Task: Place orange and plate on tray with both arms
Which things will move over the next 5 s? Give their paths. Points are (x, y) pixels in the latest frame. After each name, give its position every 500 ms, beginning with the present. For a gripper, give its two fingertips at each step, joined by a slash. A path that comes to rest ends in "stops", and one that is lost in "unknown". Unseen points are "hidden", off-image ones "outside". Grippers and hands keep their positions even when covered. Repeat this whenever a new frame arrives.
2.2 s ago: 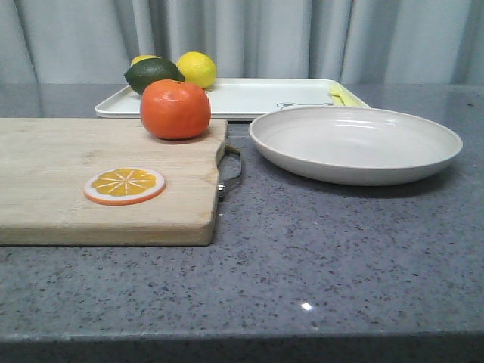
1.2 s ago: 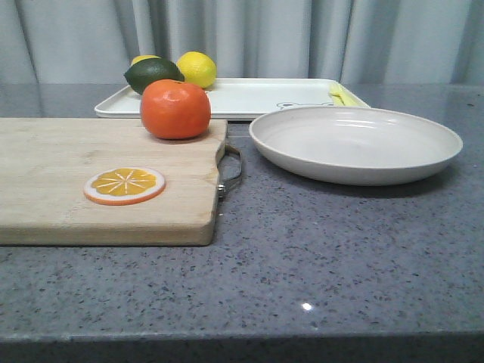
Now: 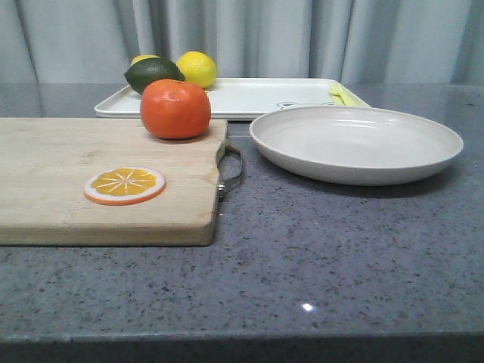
whole orange: (175, 110) (175, 110) (175, 110) (175, 110) (175, 110) (175, 109) (192, 98) (282, 69) (338, 105) (341, 126) (342, 126)
robot's left gripper: outside outside outside (126, 6)/(175, 4) (165, 76)/(210, 82) (170, 113)/(207, 120) (179, 104)/(210, 108) (290, 62)/(332, 67) (337, 109)/(379, 118) (337, 130)/(381, 141) (339, 73)/(397, 79)

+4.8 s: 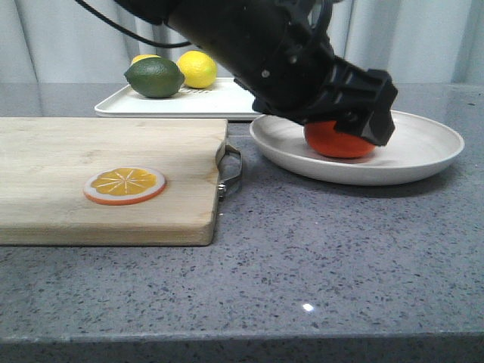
whole orange: (342, 126) (342, 126) (342, 126) (342, 126) (342, 126) (342, 126) (342, 126) (340, 126) (332, 125) (311, 105) (282, 72)
round white plate: (356, 144) (356, 144) (356, 144) (356, 144) (356, 144) (356, 144) (356, 144) (355, 144) (347, 142) (323, 119) (287, 82)
robot's left gripper: (334, 128)/(388, 140) outside outside outside stops
robot's right gripper: outside outside outside outside (448, 40)/outside (417, 97)/(469, 110) (407, 139)/(458, 151) (408, 142)/(450, 152) (421, 143)/(425, 144) (414, 62)/(418, 64) (346, 29)/(349, 31)

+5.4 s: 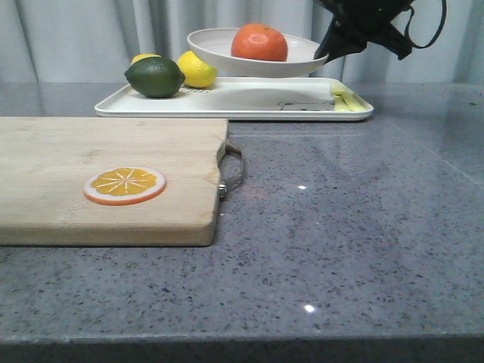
whole orange: (259, 46) (259, 63) (259, 80) (259, 87) (257, 88) stops
round white plate: (258, 53) (258, 68) (257, 83) (257, 89) (256, 91) stops
robot's right gripper: (316, 60)/(318, 62) (309, 90)/(311, 91) (310, 94)/(313, 95) (310, 95)/(312, 96) (309, 95)/(313, 97) (304, 70)/(322, 80) outside outside outside stops

